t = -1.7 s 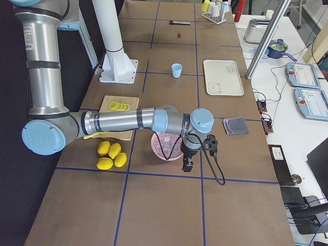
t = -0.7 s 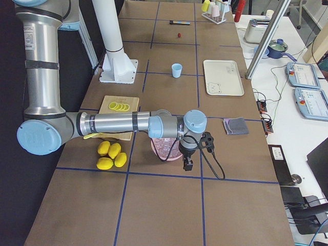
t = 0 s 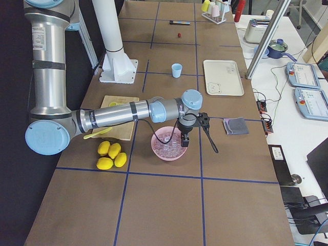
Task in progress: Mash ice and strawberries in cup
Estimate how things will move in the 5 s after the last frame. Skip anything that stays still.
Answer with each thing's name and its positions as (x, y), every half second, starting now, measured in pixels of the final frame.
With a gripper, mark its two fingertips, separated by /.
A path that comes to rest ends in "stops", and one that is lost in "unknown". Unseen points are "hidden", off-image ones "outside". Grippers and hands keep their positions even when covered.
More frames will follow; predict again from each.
clear ice cube: (174, 149) (174, 149) (174, 149) (174, 149) (177, 141) (179, 129) (178, 100) (177, 72) hidden hidden hidden
robot's right gripper: (181, 130)/(182, 145) (173, 133)/(175, 148) (173, 135)/(174, 148) (173, 137)/(174, 148) (173, 141)/(173, 146) (180, 127)/(180, 130) (185, 93)/(184, 96) (180, 66)/(179, 69) (176, 62)/(175, 64) (177, 63)/(175, 65) (179, 58)/(175, 67)

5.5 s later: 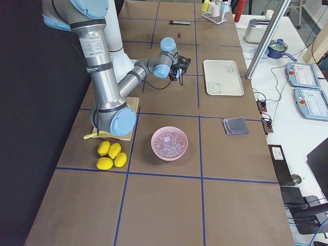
robot's right gripper: (181, 67)/(176, 77) (181, 92)/(175, 104) (176, 117)/(169, 130) (174, 123)/(164, 134) (175, 129)/(163, 136) (174, 135)/(162, 141) (174, 135)/(162, 141) (173, 135)/(162, 141) (172, 136)/(162, 141) (171, 137)/(164, 140) (169, 136)/(165, 138)

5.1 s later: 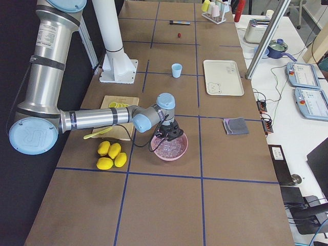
robot's right gripper: (169, 135)/(165, 137) (172, 119)/(169, 121) (177, 86)/(174, 89) (178, 63)/(176, 65) (180, 57)/(178, 59) (179, 60)/(176, 62) (179, 59)/(173, 65) (181, 73)/(175, 81) (178, 101)/(172, 113) (166, 126)/(166, 140) (164, 138)/(164, 151)

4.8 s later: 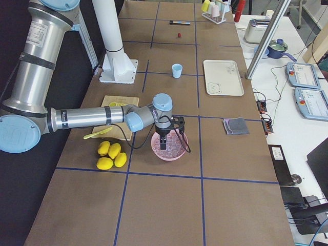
clear ice cube: (166, 153) (166, 153) (167, 150) (171, 139) (174, 127) (175, 100) hidden hidden hidden hidden hidden
robot's right gripper: (164, 133)/(164, 147) (164, 141)/(164, 154) (165, 141)/(165, 153) (166, 144)/(166, 150) (172, 132)/(172, 136) (178, 98)/(178, 101) (175, 70)/(174, 73) (176, 62)/(175, 65) (176, 63)/(174, 67) (177, 59)/(173, 69) (182, 69)/(177, 81)

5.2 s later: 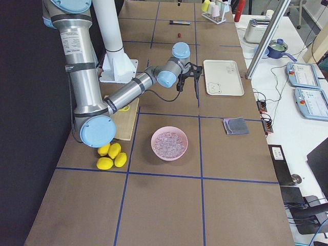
red strawberry: (179, 35) (179, 35) (179, 35) (179, 35) (179, 36) (179, 36) (180, 39) (181, 46) hidden hidden hidden
robot's left gripper: (181, 1)/(179, 5) (179, 16)/(178, 21) (179, 29)/(179, 34) (179, 31)/(179, 37) (179, 32)/(179, 38) (179, 34)/(179, 38) (181, 36)/(180, 37) (184, 43)/(184, 44) (179, 55)/(180, 56) (179, 63)/(179, 64) (178, 63)/(179, 64)
robot's right gripper: (185, 75)/(180, 88) (187, 89)/(184, 103) (187, 92)/(184, 106) stops

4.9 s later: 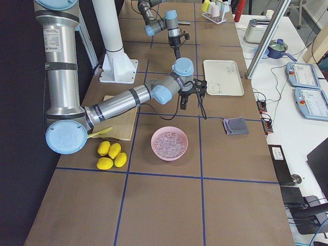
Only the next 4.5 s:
robot's left gripper: (178, 63)/(179, 64) (180, 58)/(181, 59) (185, 38)/(186, 39) (191, 22)/(189, 24) (191, 17)/(190, 21) (188, 18)/(188, 22) (187, 18)/(187, 22) (186, 20)/(186, 25) stops
robot's right gripper: (187, 93)/(184, 107) (187, 94)/(184, 108) (189, 99)/(187, 113) (191, 103)/(189, 117) (193, 107)/(191, 121) stops

